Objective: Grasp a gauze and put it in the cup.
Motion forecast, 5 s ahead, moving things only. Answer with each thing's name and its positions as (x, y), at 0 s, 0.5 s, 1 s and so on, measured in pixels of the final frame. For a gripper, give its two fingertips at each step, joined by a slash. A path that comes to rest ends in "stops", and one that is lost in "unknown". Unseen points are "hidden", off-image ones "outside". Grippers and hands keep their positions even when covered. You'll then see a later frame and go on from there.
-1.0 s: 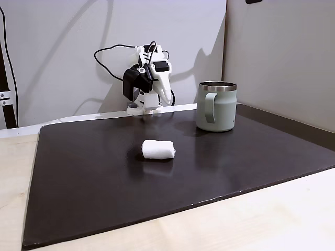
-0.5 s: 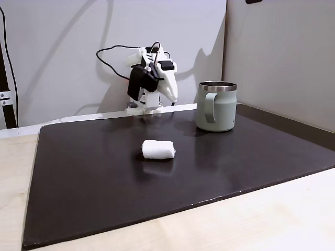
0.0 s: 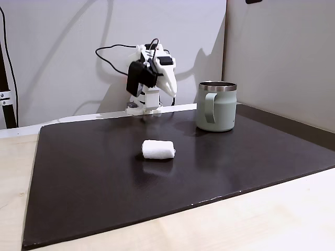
white gauze roll: (158, 150) (158, 150) (158, 150) (158, 150) (158, 150) (159, 148) (162, 140) (163, 114) (174, 61) (201, 53) (217, 60)
white robot gripper: (175, 96)/(173, 97) (169, 96)/(169, 98) (162, 95)/(165, 99) (159, 108)/(163, 111) (157, 131)/(162, 128) (157, 147)/(162, 142) (158, 149)/(162, 143) (160, 122)/(163, 117) (172, 69)/(170, 66) (204, 57)/(196, 56) (221, 64)/(212, 62)

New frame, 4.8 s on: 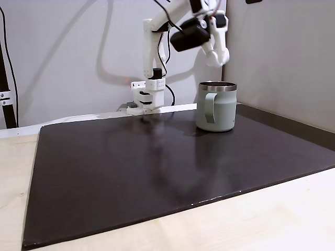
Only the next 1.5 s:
white gauze roll: (217, 58) (216, 63) (215, 69) (218, 78)
white robot gripper: (222, 62)/(212, 60) (220, 68)/(211, 66) (220, 72)/(210, 71) (227, 73)/(210, 75)

